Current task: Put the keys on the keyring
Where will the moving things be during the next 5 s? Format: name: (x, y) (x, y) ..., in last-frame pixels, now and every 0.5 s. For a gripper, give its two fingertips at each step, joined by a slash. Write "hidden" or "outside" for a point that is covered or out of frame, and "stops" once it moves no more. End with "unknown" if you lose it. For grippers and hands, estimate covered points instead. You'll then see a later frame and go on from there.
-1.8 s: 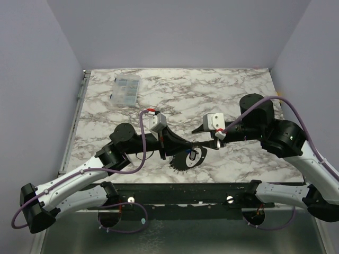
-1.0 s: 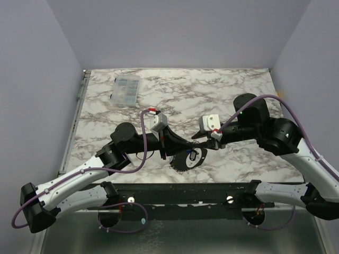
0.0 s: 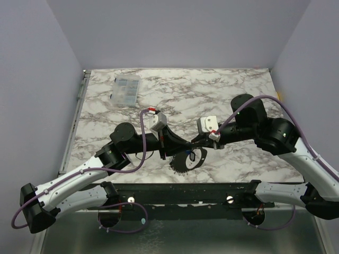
metal keyring plate with keys: (188, 159) (189, 161) (189, 162) (190, 163) (190, 164) (187, 166) (183, 167) stops
robot's left gripper: (191, 145)/(192, 146) (191, 146)/(191, 147) (192, 149)/(192, 150) (193, 151)/(193, 151) stops
robot's right gripper: (191, 144)/(191, 143) (192, 145)/(192, 145) (194, 146)/(194, 146) (194, 150)/(194, 150) (194, 150)/(193, 150) (199, 149)/(198, 127) (197, 153)/(194, 134) (198, 155)/(195, 142) (195, 155)/(193, 146) (194, 155)/(193, 149) (193, 151)/(193, 151)

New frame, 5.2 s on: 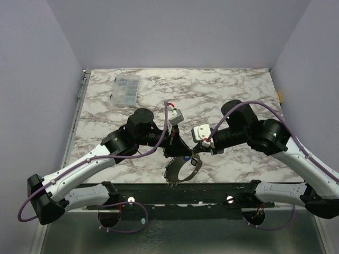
metal keyring plate with keys: (183, 168) (186, 165) (188, 166) (189, 164) (191, 158) (192, 156) (192, 155) (185, 157) (181, 159) stops
robot's left gripper: (192, 152)/(192, 153) (194, 149)/(194, 150) (194, 150)/(194, 151) (196, 148)/(196, 149) (196, 143)/(196, 143) (197, 141)/(197, 142) (198, 139)/(198, 139) (195, 141)/(195, 142) (193, 145)/(193, 146) stops
robot's right gripper: (194, 150)/(194, 150) (195, 148)/(195, 148) (196, 149)/(196, 149) (198, 146)/(198, 146) (199, 138)/(199, 138) (207, 138)/(211, 125) (234, 126)/(245, 107) (199, 141)/(200, 127) (197, 146)/(196, 135) (196, 147)/(195, 137) (194, 146)/(193, 140)

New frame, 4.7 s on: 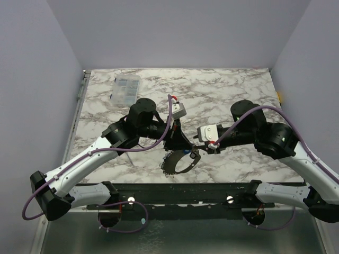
metal keyring plate with keys: (180, 160) (180, 161) (180, 160) (182, 161) (184, 160) (186, 155) (187, 148) (182, 141) (176, 135) (175, 136) (179, 137)
robot's left gripper: (192, 146)/(192, 147) (192, 147)/(192, 147) (192, 147)/(192, 147) (193, 146)/(193, 146) (193, 148)/(193, 149) (192, 145)/(192, 146) (190, 142)/(190, 143) (190, 133)/(190, 134) (192, 122)/(192, 123) (185, 124)/(185, 125) (186, 121)/(186, 122)
robot's right gripper: (195, 147)/(193, 138) (194, 146)/(193, 140) (194, 144)/(194, 144) (196, 142)/(196, 142) (197, 146)/(197, 146) (197, 141)/(197, 141) (195, 139)/(195, 139) (199, 123)/(199, 123) (226, 98)/(226, 96) (199, 112)/(211, 94) (183, 131)/(193, 110)

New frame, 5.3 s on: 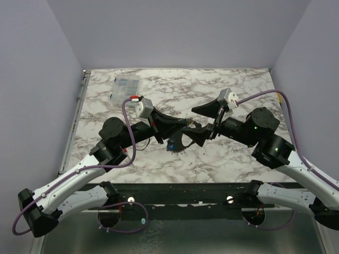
metal keyring plate with keys: (181, 137) (182, 137) (182, 137) (182, 135) (181, 134) (179, 132) (181, 131) (191, 130) (189, 129) (191, 130) (186, 130)
robot's left gripper: (186, 121)/(186, 122) (185, 122)/(185, 123) (185, 122)/(185, 122) (185, 121)/(185, 122) (184, 121)/(184, 122) (184, 118)/(185, 119) (185, 118)/(185, 119) (182, 113)/(184, 119) (184, 112)/(190, 128) (184, 118)/(188, 143) (176, 112)/(183, 134)
robot's right gripper: (182, 128)/(191, 109) (183, 123)/(192, 104) (181, 118)/(187, 108) (182, 116)/(184, 112) (181, 116)/(184, 112) (182, 114)/(184, 110) (183, 113)/(184, 110) (184, 108)/(186, 106) (184, 107)/(184, 104) (182, 110)/(183, 107) (182, 113)/(183, 110)

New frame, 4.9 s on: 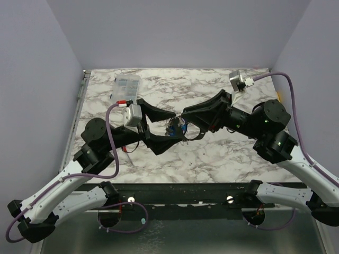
metal keyring plate with keys: (186, 129) (185, 134) (187, 133) (180, 134) (179, 130) (178, 130) (179, 130) (179, 130) (181, 130) (179, 129) (179, 127)
robot's left gripper: (176, 114)/(183, 137) (180, 109)/(186, 128) (187, 119)/(187, 120) (183, 121)/(183, 122) (183, 118)/(183, 119) (181, 118)/(181, 119) (183, 119)/(183, 119) (186, 118)/(186, 119) (185, 118)/(186, 118) (173, 113)/(173, 114) (171, 110)/(171, 111)
robot's right gripper: (182, 113)/(183, 109) (182, 117)/(182, 113) (181, 117)/(181, 113) (176, 117)/(177, 115) (178, 114)/(178, 114) (187, 112)/(188, 105) (180, 108)/(188, 103) (180, 114)/(189, 110) (199, 115)/(213, 102) (197, 135)/(197, 117) (197, 134)/(196, 117)

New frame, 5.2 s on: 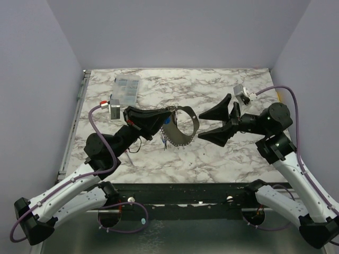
metal keyring plate with keys: (180, 126) (181, 127) (184, 125) (187, 122) (189, 119) (194, 119) (200, 125) (202, 131) (188, 129) (180, 123) (174, 119)
robot's left gripper: (170, 110)/(170, 110) (171, 111)/(171, 111) (175, 109)/(175, 109) (175, 107)/(175, 107) (160, 106)/(164, 116) (140, 107)/(150, 115) (166, 120)/(174, 125) (172, 128)/(183, 137) (148, 120)/(165, 132) (129, 128)/(148, 136) (130, 128)/(149, 136)
robot's right gripper: (199, 133)/(199, 115) (197, 135)/(196, 122) (195, 136)/(192, 130) (190, 136)/(190, 135) (191, 125)/(191, 125) (199, 128)/(199, 128) (207, 136)/(207, 136) (205, 140)/(205, 140) (192, 140)/(192, 140) (184, 133)/(184, 133) (173, 125)/(173, 125)

